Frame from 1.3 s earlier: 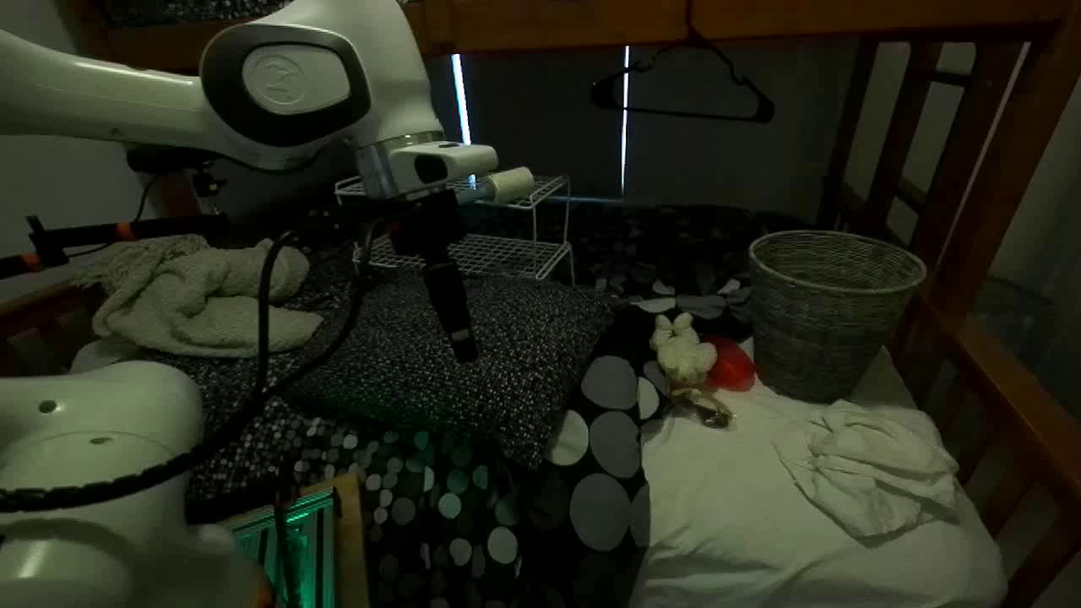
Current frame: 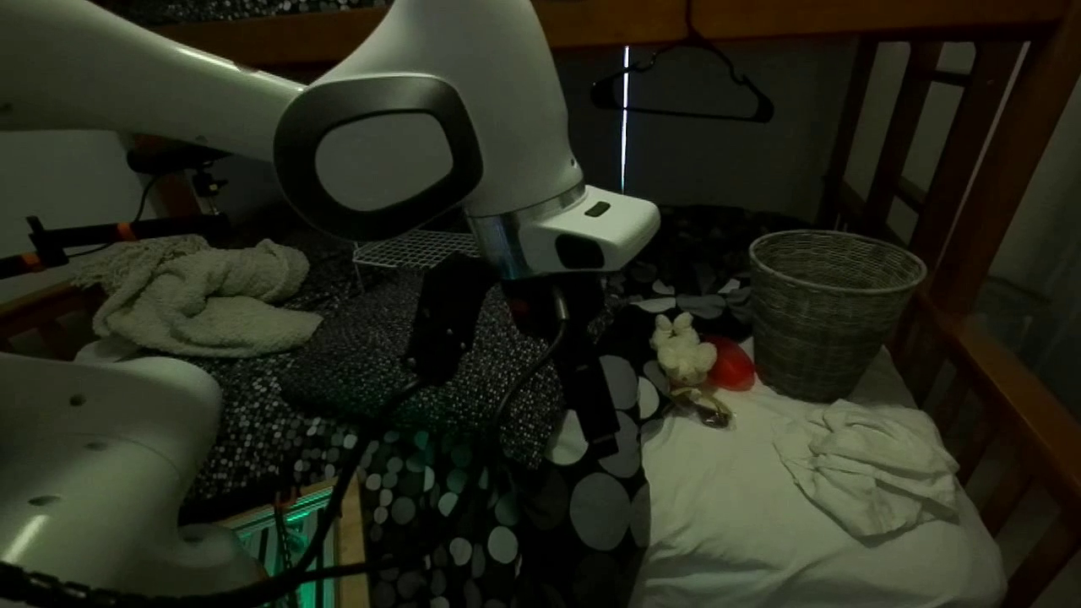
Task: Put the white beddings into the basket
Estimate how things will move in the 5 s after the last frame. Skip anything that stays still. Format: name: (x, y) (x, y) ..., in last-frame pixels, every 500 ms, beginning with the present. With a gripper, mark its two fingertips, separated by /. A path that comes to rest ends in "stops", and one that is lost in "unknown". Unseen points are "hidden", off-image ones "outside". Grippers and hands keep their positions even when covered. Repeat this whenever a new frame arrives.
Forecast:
gripper: (608, 453)/(583, 394) (608, 443)/(583, 386) (704, 351)/(655, 316) (821, 398)/(746, 365) (844, 405)/(767, 373) (846, 423)/(774, 386) (908, 456)/(830, 421) (953, 477)/(871, 446) (897, 472)/(842, 431) (882, 498)/(853, 455) (868, 499)/(860, 481)

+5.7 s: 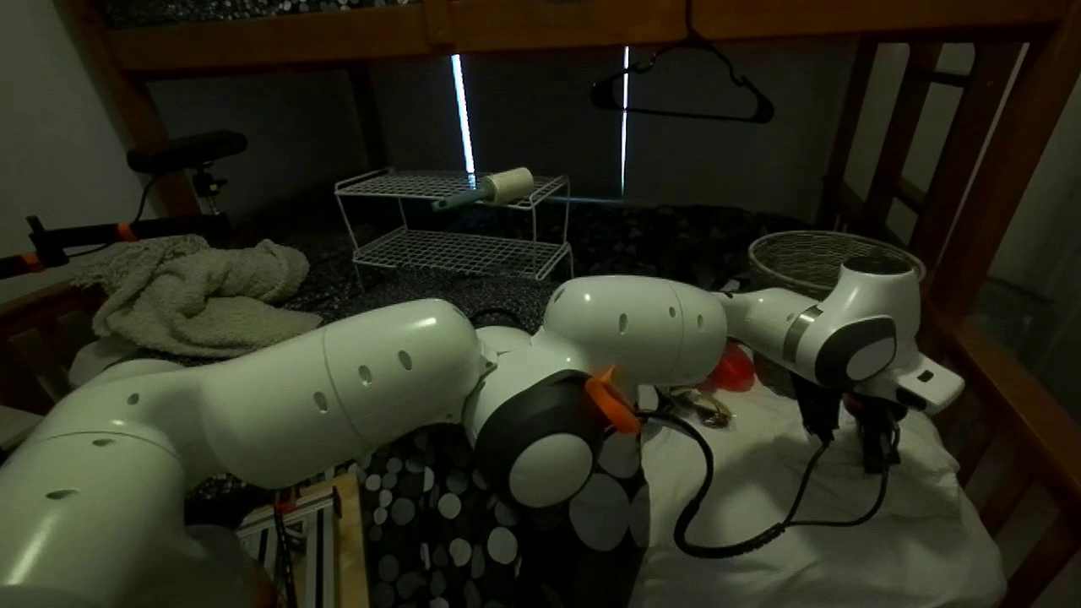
white bedding cloth: (870, 463) (922, 387) (931, 342) (934, 237) (937, 110) (859, 57) (915, 78) (914, 77) (903, 72) (891, 76) (880, 120)
gripper: (876, 472)/(875, 471) (962, 337)/(961, 336) (984, 251)/(983, 251) (1054, 118)/(1052, 118) outside outside outside outside outside outside outside

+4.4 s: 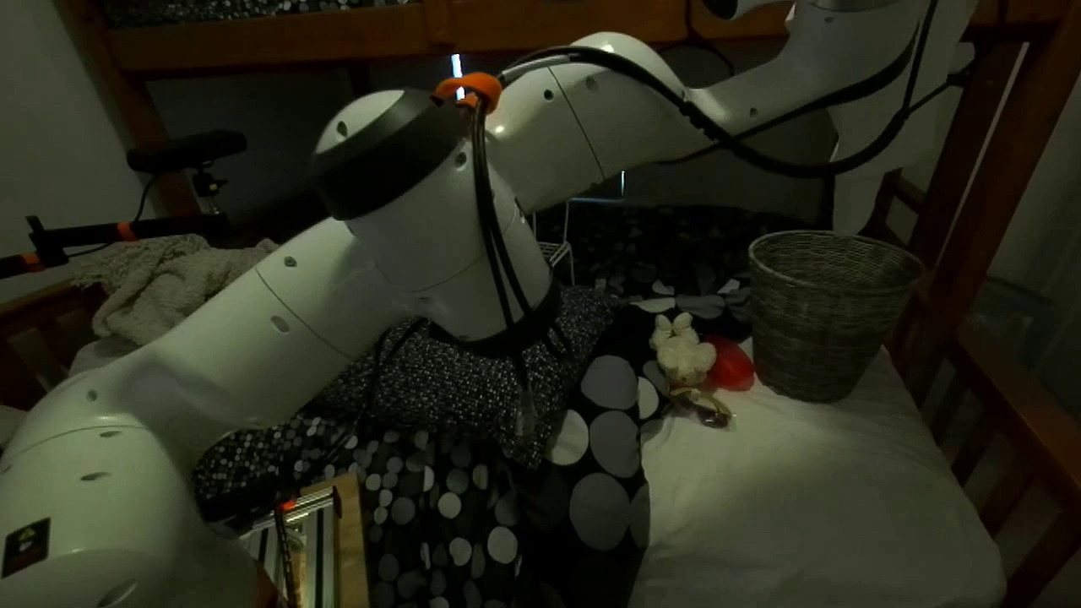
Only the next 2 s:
white bedding cloth: (894, 68) (882, 111) (871, 155) hidden hidden
gripper: outside outside (893, 34)/(892, 33) (891, 43)/(886, 36) (898, 54)/(872, 18)

